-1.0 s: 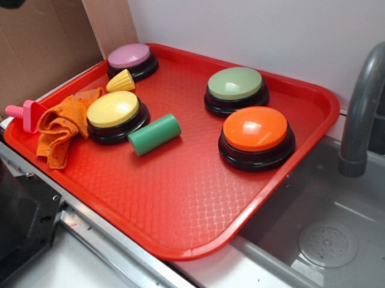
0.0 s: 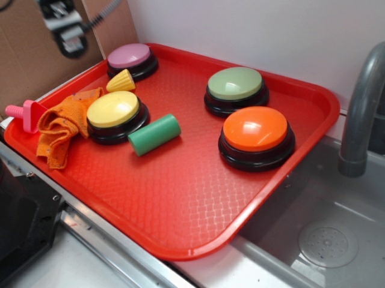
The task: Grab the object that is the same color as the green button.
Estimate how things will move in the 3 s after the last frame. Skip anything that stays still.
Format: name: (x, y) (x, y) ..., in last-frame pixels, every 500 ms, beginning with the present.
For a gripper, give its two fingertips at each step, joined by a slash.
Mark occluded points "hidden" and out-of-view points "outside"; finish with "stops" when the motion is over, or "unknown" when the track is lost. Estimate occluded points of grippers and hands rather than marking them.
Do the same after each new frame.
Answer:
green cylinder: (155, 134) (155, 134) (155, 134) (155, 134) (154, 136) (152, 133) (147, 116)
robot's right gripper: (65, 25)/(80, 46) (133, 63)/(140, 86) (170, 96)/(179, 119) (183, 120)/(193, 142) (183, 126)/(192, 140) (180, 128)/(188, 141) (161, 79)/(169, 88)

